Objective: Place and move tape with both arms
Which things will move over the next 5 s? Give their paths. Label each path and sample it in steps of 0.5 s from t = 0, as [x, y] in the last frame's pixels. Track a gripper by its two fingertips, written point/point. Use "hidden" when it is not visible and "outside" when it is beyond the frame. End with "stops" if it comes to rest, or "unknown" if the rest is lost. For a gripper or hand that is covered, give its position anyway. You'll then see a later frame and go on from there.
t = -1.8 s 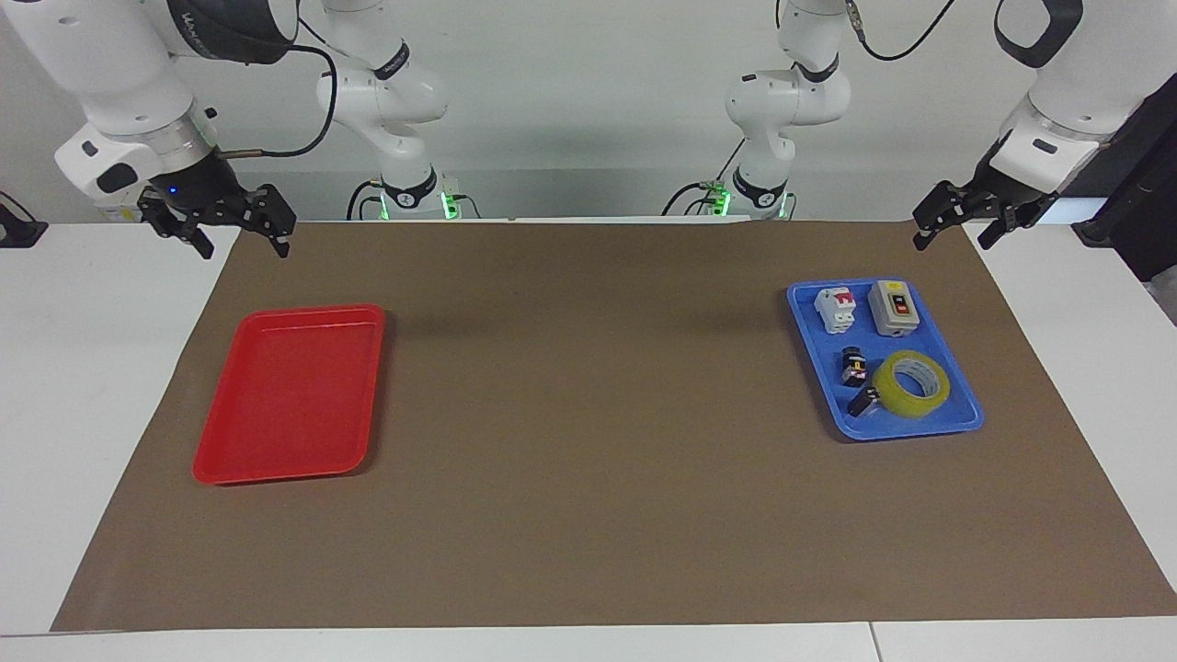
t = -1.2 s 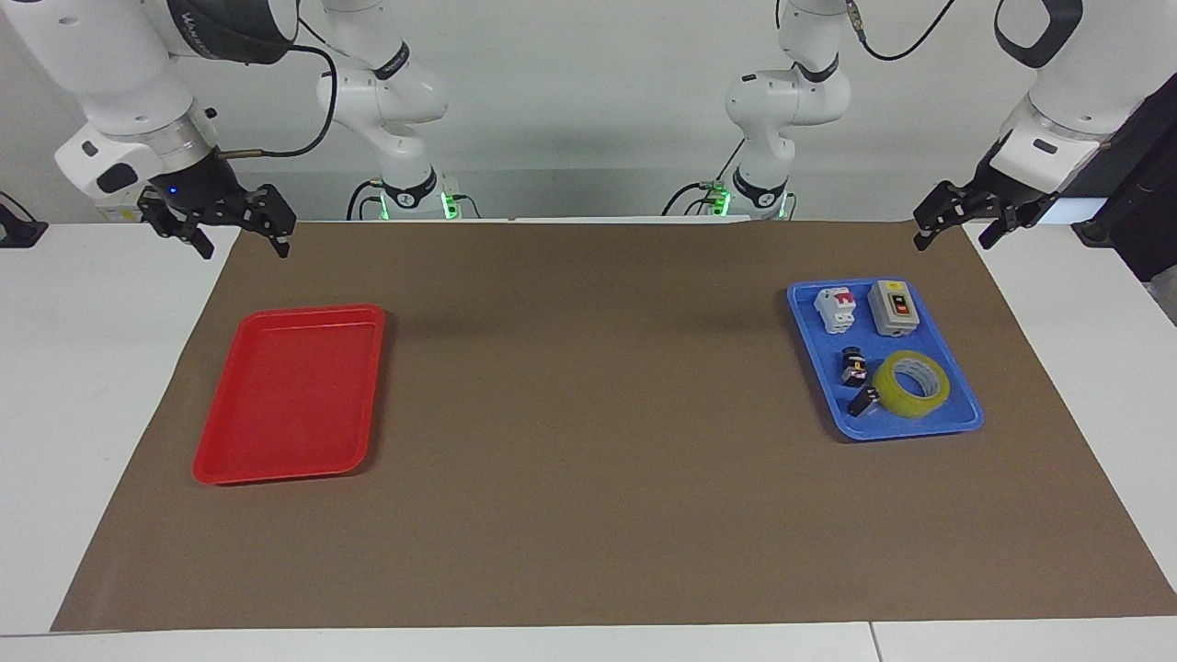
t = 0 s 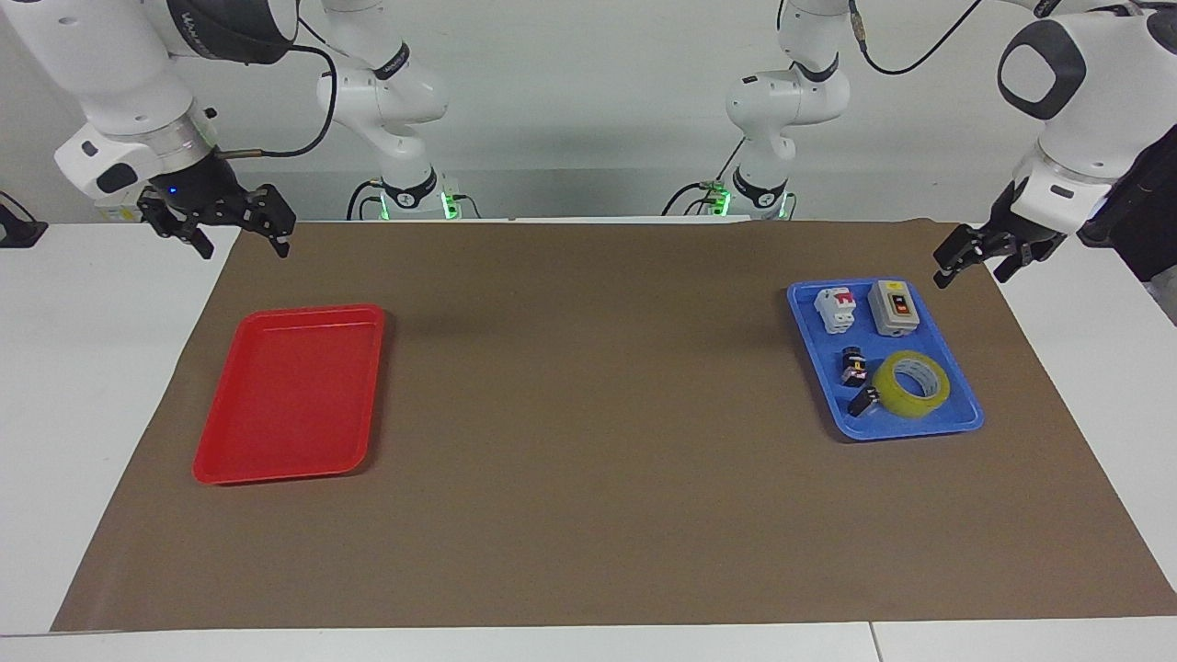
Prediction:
yellow tape roll: [910, 383] [910, 383] [910, 383] [910, 383] [910, 383] [920, 368] [916, 340] [811, 337] [681, 348] [618, 350] [594, 357]
robot's left gripper: [944, 284]/[1000, 278] [942, 336]/[990, 325] [928, 374]/[969, 359] [917, 379]/[955, 363] [910, 379]/[943, 365] [920, 376]/[929, 372] [950, 331]/[960, 327] [834, 334]/[845, 331] [696, 356]/[707, 352] [616, 353]/[626, 350] [604, 359]/[634, 352]

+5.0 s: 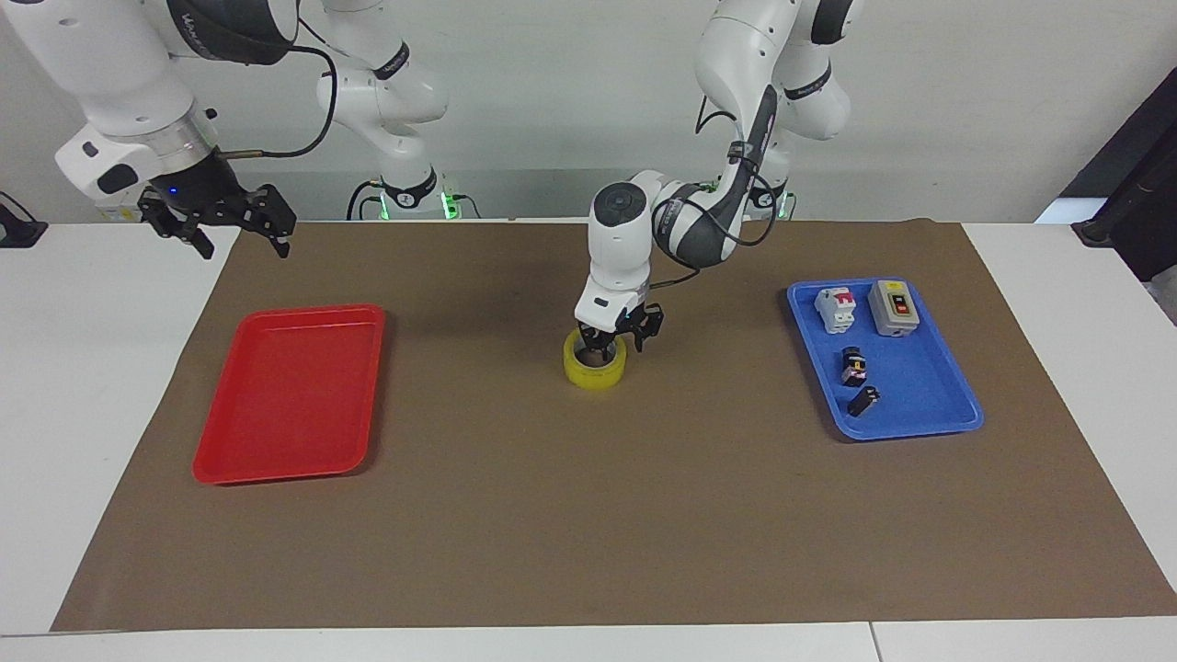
yellow tape roll: [594, 357] [594, 357] [594, 357] [594, 357] [594, 357] [565, 361] [455, 361] [317, 364] [296, 376] stops
robot's left gripper: [604, 359]/[634, 352] [708, 334]/[761, 326] [848, 312]/[904, 305] [931, 263]/[990, 258] [930, 249]/[990, 245] stops
robot's right gripper: [212, 253]/[282, 252] [296, 271]/[365, 265] [501, 336]/[559, 329] [552, 356]/[601, 350] [557, 363]/[590, 359] [562, 360]/[573, 359] [415, 362]/[428, 360] [271, 378]/[284, 375] [263, 386]/[275, 384] [247, 386]/[284, 379] [219, 322]/[287, 313]

